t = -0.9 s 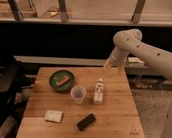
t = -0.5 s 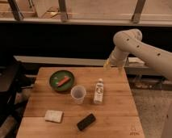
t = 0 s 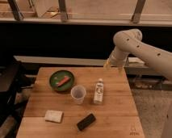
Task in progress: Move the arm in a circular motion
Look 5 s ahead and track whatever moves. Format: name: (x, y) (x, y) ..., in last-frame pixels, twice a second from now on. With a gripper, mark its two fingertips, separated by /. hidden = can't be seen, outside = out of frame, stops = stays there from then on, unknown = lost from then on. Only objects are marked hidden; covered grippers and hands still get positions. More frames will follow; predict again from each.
robot's right gripper: (104, 71)/(119, 74) (104, 71)/(119, 74) (108, 72)/(115, 73) (110, 71)/(111, 71) (102, 68)/(103, 68) (89, 70)/(90, 70) (90, 77)/(91, 77) (105, 79)/(106, 79) (112, 71)/(113, 71) (102, 67)/(103, 67) (89, 70)/(90, 70)

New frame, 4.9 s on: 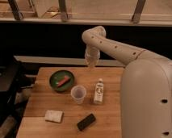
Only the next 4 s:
robot's right gripper: (91, 69)/(92, 68) (86, 77)/(87, 77) (100, 78)/(101, 78) (109, 72)/(110, 72) (100, 68)/(101, 68) (87, 74)/(88, 73) (93, 80)/(95, 80) (108, 79)/(109, 79) (104, 70)/(105, 71)

